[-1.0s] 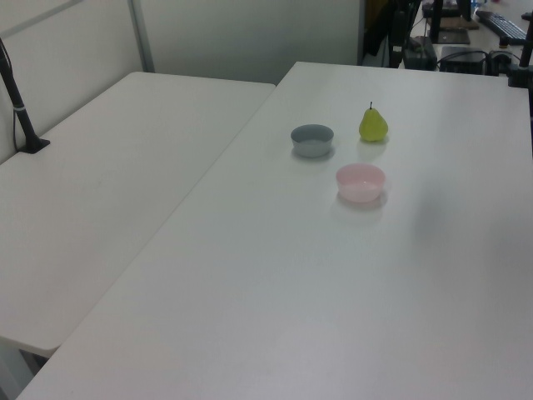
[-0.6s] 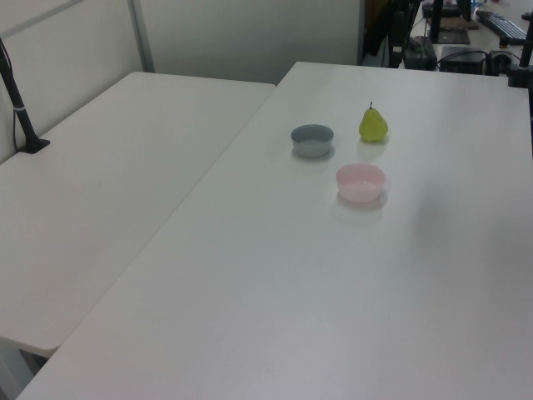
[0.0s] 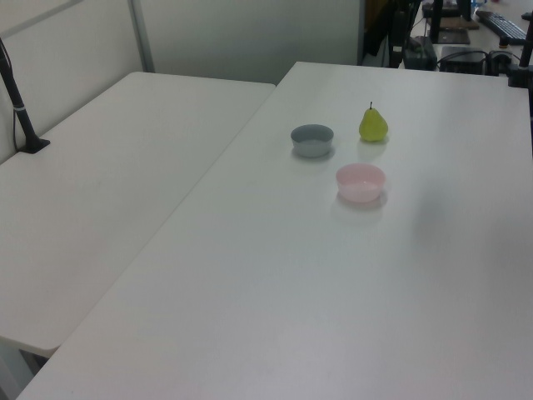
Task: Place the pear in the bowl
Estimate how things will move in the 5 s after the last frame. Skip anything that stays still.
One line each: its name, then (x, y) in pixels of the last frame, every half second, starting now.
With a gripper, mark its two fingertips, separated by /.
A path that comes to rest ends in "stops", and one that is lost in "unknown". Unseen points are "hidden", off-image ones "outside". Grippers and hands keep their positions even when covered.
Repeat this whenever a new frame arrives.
green pear: (373, 126) (373, 126) (373, 126) (373, 126) (373, 126) (373, 126) (372, 126) (373, 118) (380, 93) (392, 64) (401, 58)
gripper: (403, 49)/(396, 62) (404, 44)/(406, 57) (405, 32)/(411, 46) (393, 53)/(395, 68) (385, 89)/(388, 104) (378, 103)/(380, 119) (377, 117)/(378, 129) (376, 116)/(377, 127) (385, 87)/(387, 96) (398, 57)/(399, 65) (413, 41)/(414, 48)

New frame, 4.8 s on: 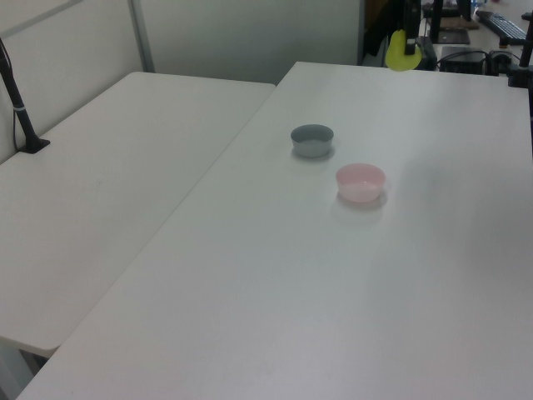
green pear: (403, 52) (399, 64) (375, 126) (356, 159) (356, 172) (360, 175) stops
gripper: (410, 45)/(411, 53) (409, 55)/(409, 62) (381, 121)/(382, 131) (361, 153)/(362, 163) (361, 163)/(361, 175) (363, 161)/(363, 176) (369, 132)/(367, 149) (396, 78)/(385, 92) (432, 37)/(421, 50) (412, 34)/(403, 46) (406, 40)/(397, 52)

